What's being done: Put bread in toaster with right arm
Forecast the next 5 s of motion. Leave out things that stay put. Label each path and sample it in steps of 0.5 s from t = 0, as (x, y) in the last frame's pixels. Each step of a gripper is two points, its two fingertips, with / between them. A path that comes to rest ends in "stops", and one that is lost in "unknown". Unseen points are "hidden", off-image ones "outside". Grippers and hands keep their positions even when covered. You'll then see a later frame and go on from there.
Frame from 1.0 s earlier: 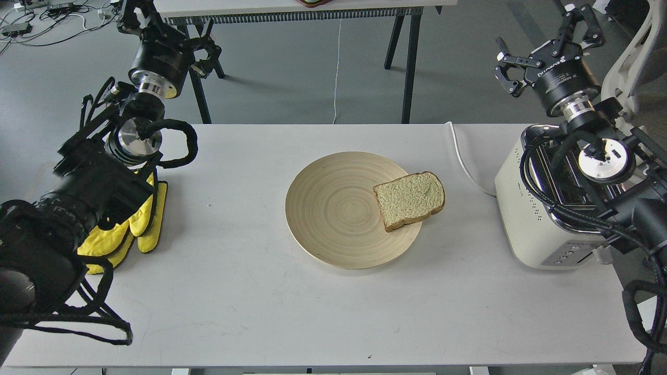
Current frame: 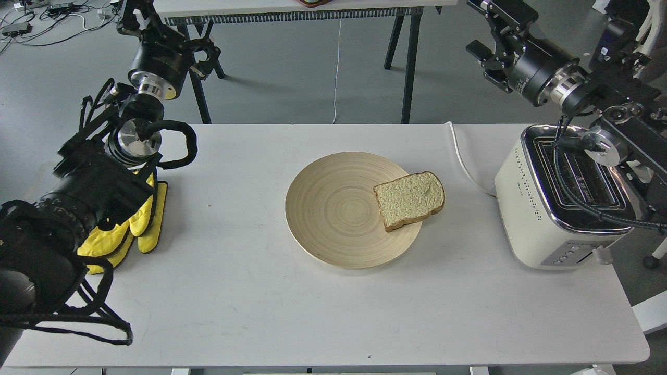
slice of bread: (410, 200) (410, 200) (410, 200) (409, 200) (409, 200) (409, 200) (409, 200) (407, 198) (404, 179) (450, 120) (547, 106)
robot's right gripper: (474, 2)/(472, 45) (436, 114)/(460, 127) (419, 162)/(443, 171) (418, 171)/(441, 181) (433, 170)/(457, 182) (424, 175)/(446, 187) (427, 183)/(443, 192) (432, 186)/(433, 187) (425, 174)/(426, 175) (464, 96)/(464, 96) (588, 69)/(589, 70)

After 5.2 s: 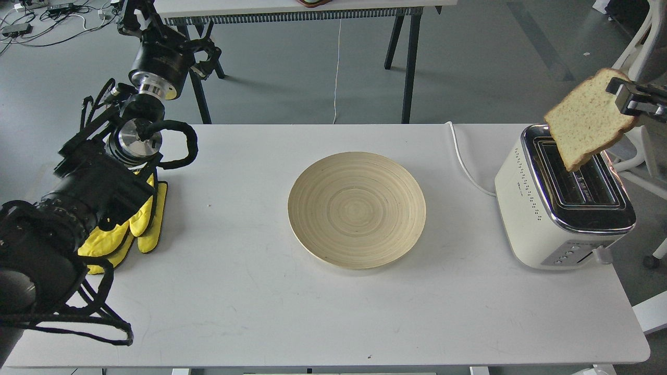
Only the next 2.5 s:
slice of bread: (590, 118) (586, 139) (576, 157) (569, 172) stops
robot's right gripper: (618, 86)/(619, 86) (606, 114)/(607, 114) (597, 128)/(601, 128) (566, 120)/(609, 125) outside/(532, 36) outside/(488, 41)

